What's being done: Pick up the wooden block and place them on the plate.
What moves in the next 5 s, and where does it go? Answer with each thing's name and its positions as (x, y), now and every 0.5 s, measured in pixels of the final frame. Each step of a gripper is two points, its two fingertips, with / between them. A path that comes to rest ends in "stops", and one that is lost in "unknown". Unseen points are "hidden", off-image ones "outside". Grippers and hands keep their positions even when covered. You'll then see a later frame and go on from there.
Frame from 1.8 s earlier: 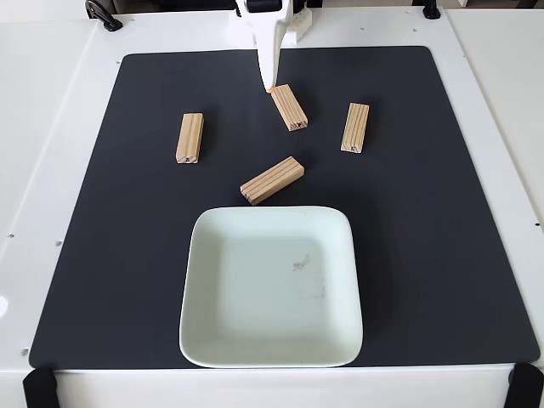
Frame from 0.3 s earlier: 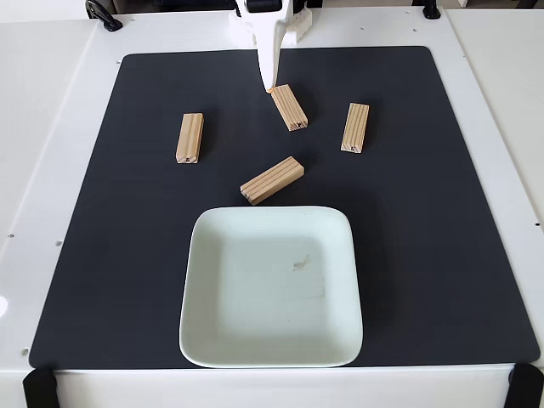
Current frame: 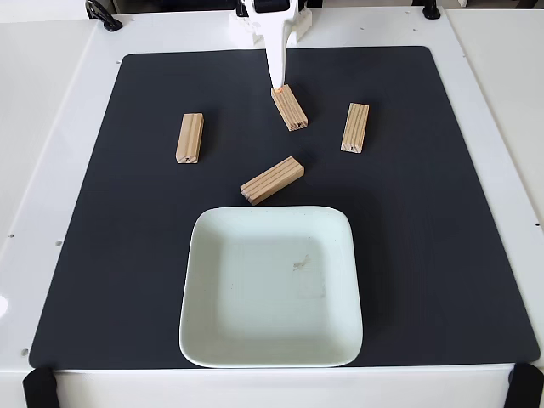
wooden block: (272, 180) (272, 180) (272, 180) (272, 180) (272, 180) (272, 180) (272, 180) (272, 180) (269, 179) (265, 178) (266, 160)
gripper: (278, 93)/(278, 93) (288, 93)/(288, 93) (291, 73)/(291, 73) (302, 29)/(302, 29) (272, 114)/(272, 114) (262, 160)/(274, 166) (255, 161)/(292, 185) (259, 171)/(296, 194) (258, 174)/(294, 197) (260, 171)/(271, 178) (263, 169)/(274, 176)

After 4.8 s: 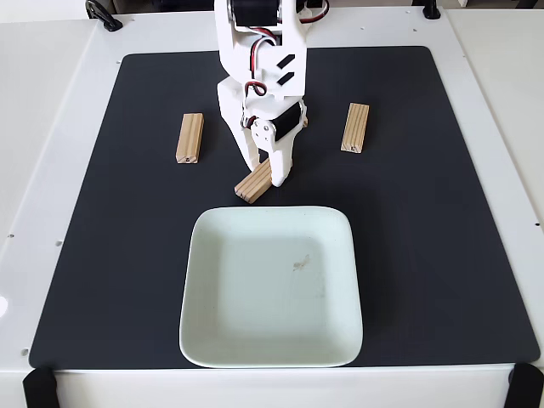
wooden block: (264, 178) (269, 134) (274, 100) (272, 120) (260, 211) (274, 288) (298, 310) (281, 310) (264, 308) (275, 302) (275, 302)
gripper: (260, 171)/(271, 178) (272, 137)/(284, 143) (268, 90)/(282, 94) (272, 111)/(285, 113) (252, 214)/(256, 214) (272, 296)/(276, 301) (301, 311)/(306, 318) (284, 312)/(286, 320) (270, 310)/(271, 318) (269, 308)/(275, 339) (267, 274)/(272, 303)

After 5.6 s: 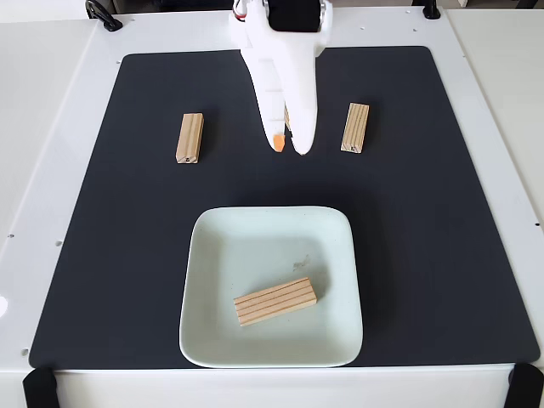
gripper: (276, 148)/(295, 150) (272, 68)/(272, 68) (248, 34)/(248, 34) (243, 39)/(243, 39) (224, 63)/(223, 63) (174, 73)/(174, 73) (194, 84)/(130, 93) (194, 113)/(130, 122) (210, 133)/(148, 143) (218, 132)/(158, 141) (215, 141)/(156, 149)

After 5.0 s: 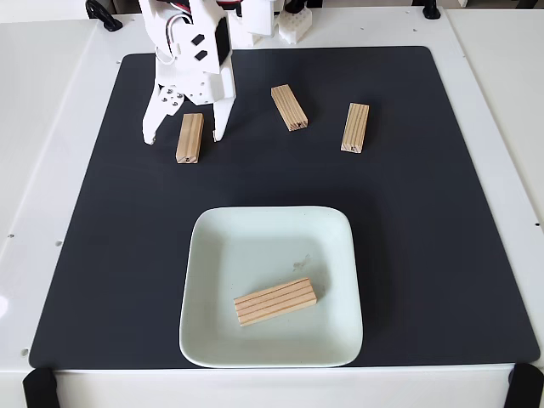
wooden block: (190, 138) (190, 138) (190, 138) (185, 138) (184, 109) (191, 37) (214, 71) (244, 188) (269, 284) (270, 299) (270, 313)
gripper: (215, 141)/(156, 149) (213, 142)/(155, 148) (210, 145)/(171, 148) (205, 148)/(192, 149) (198, 131)/(183, 132) (211, 28)/(192, 22) (219, 14)/outside (264, 186)/(267, 183) (275, 295)/(279, 300) (277, 314)/(280, 321) (277, 314)/(280, 321)

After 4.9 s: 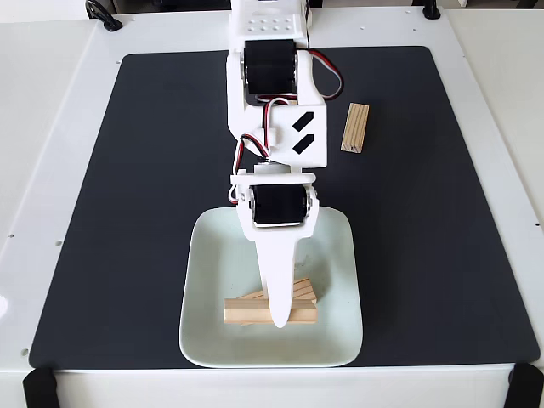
wooden block: (270, 311) (268, 319) (266, 326) stops
gripper: (277, 314)/(280, 321) (278, 312)/(282, 345) (292, 278)/(301, 298) (301, 167)/(320, 167) (324, 91)/(324, 92) (325, 50)/(325, 50) (326, 65)/(326, 65) (337, 112)/(337, 112) (343, 121)/(372, 124) (334, 107)/(389, 114) (333, 120)/(386, 127)

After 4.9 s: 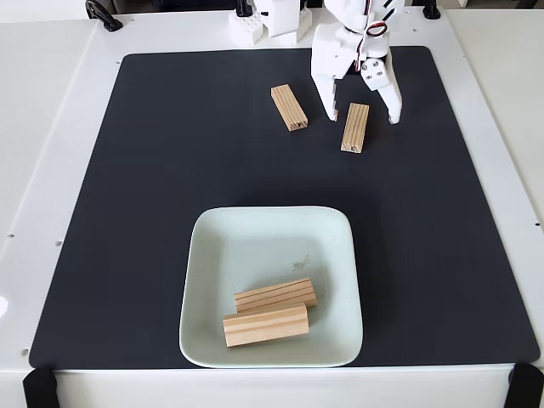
wooden block: (355, 127) (355, 127) (354, 127) (352, 127) (367, 117) (355, 74) (263, 204) (249, 268) (275, 272) stops
gripper: (334, 118)/(387, 126) (340, 125)/(394, 132) (338, 126)/(376, 131) (335, 131)/(348, 132) (373, 119)/(389, 118) (353, 79)/(366, 73) (252, 215)/(255, 219) (251, 274)/(254, 281) (280, 270)/(285, 278) stops

